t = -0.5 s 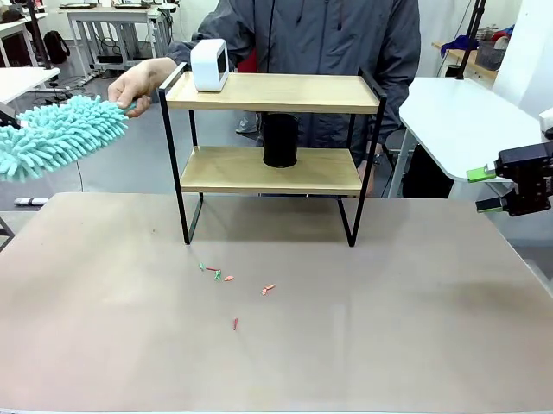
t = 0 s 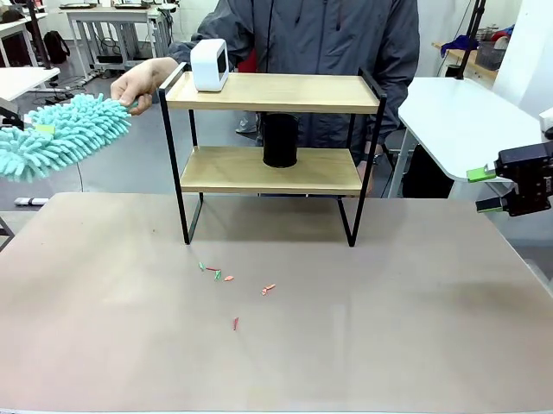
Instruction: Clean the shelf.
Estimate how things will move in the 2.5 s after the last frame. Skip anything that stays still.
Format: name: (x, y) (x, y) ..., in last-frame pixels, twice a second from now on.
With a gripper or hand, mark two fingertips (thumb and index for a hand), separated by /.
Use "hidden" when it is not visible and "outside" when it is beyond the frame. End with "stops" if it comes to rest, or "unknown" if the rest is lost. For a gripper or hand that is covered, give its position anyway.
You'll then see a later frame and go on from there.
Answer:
turquoise microfiber duster: (63, 136) (105, 103) (188, 75) (270, 47) (278, 48) (283, 48)
human hand on the left: (123, 104)/(114, 100) (170, 116)/(172, 123) (219, 117)/(222, 126) (269, 117)/(271, 129) (275, 116)/(278, 126) (279, 115)/(282, 125)
human hand on the right: (359, 185)/(365, 195) (356, 185)/(361, 194) (352, 175)/(356, 185) (348, 164)/(351, 175) (350, 166)/(354, 177) (352, 167)/(355, 179)
robot's left gripper: (69, 137)/(66, 176) (75, 149)/(75, 187) (116, 209)/(123, 252) stops
robot's right gripper: (485, 217)/(474, 186) (485, 217)/(474, 186) (457, 207)/(455, 173) (440, 202)/(444, 168) stops

